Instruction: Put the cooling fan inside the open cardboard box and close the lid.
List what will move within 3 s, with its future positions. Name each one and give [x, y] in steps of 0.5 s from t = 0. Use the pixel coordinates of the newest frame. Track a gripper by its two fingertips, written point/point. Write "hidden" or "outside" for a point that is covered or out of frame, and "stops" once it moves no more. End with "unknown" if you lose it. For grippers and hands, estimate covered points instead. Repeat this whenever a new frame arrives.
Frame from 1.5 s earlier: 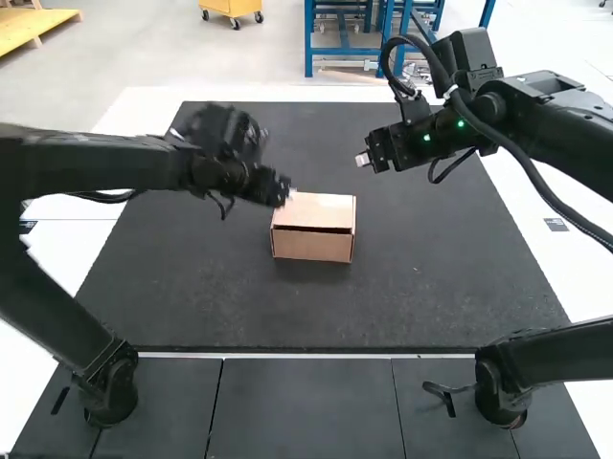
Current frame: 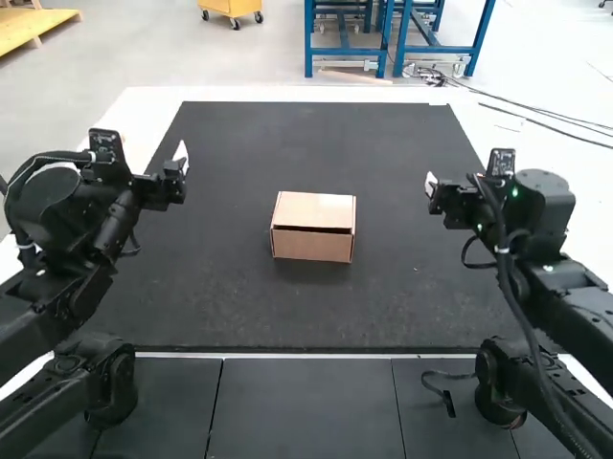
left gripper: [182, 141]/[121, 139] [191, 176]/[134, 169] [179, 185]/[123, 180] [177, 198]/[122, 192] [184, 211]/[132, 200] stops
right gripper: [429, 172]/[479, 174] [449, 201]/[498, 205] [453, 196]/[502, 200] [461, 195]/[510, 203] [468, 199]/[517, 211] [464, 204]/[514, 213] [460, 208]/[511, 216]

